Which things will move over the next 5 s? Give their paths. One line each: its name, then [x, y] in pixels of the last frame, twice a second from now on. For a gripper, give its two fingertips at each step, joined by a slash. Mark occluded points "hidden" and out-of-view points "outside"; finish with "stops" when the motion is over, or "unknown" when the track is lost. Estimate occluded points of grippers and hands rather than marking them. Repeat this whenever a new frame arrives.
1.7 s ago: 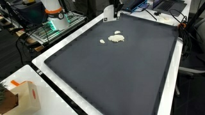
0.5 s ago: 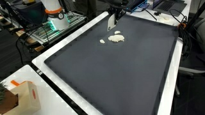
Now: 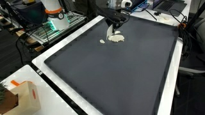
white dough scraper: [110, 32] [110, 33] [110, 34] [108, 36] [110, 36] [112, 34] [111, 35] [107, 38] [102, 40] [104, 39] [109, 36]
thin slice of white dough: [110, 38] hidden hidden hidden hidden hidden hidden hidden hidden hidden [105, 41]
gripper: [113, 33]/[113, 32] [113, 35]/[112, 34] [113, 35]/[113, 34] [111, 37]/[111, 37] [112, 35]/[112, 35] [115, 34]/[115, 34] [115, 35]/[114, 35] [111, 37]/[110, 37] [106, 40]/[106, 40] [108, 39]/[108, 39] [113, 36]/[113, 36]

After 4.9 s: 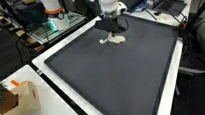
white dough scraper: [109, 36] [111, 33] [113, 29] [115, 23] [116, 16] [117, 14] [117, 12] [116, 14] [115, 17] [115, 21] [114, 24]
gripper: [113, 36]/[112, 36] [114, 34]/[114, 34] [116, 29]/[116, 29] [119, 23]/[119, 23] [120, 19]/[120, 18] [121, 17]/[121, 17] [121, 16]/[121, 16] [121, 18]/[122, 17] [118, 23]/[118, 23] [116, 27]/[116, 27] [115, 30]/[115, 30]

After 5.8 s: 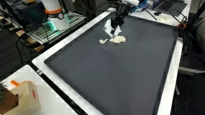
white dough scraper: [112, 28] [112, 30] [113, 30] [113, 30] [113, 27] [114, 22] [115, 19] [116, 16] [116, 16] [113, 17] [111, 19]
gripper: [112, 34]/[112, 34] [113, 36]/[113, 36] [113, 36]/[114, 36] [114, 35]/[114, 35] [114, 33]/[114, 33] [115, 28]/[116, 28] [118, 24]/[118, 24] [119, 21]/[119, 21] [119, 21]/[119, 20] [117, 22]/[117, 21] [114, 24]/[114, 24]

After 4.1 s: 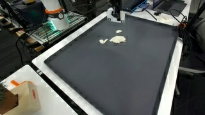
white dough scraper: [116, 16] [113, 18] [111, 20] [109, 23] [109, 25] [109, 27] [109, 29] [109, 30] [109, 28] [109, 23] [111, 17]
gripper: [119, 21]/[119, 20] [117, 22]/[117, 22] [114, 24]/[114, 24] [112, 27]/[112, 27] [112, 29]/[112, 28] [112, 30]/[112, 30] [112, 32]/[112, 31] [112, 34]/[112, 34] [111, 33]/[111, 33] [112, 28]/[112, 28] [113, 21]/[114, 21]

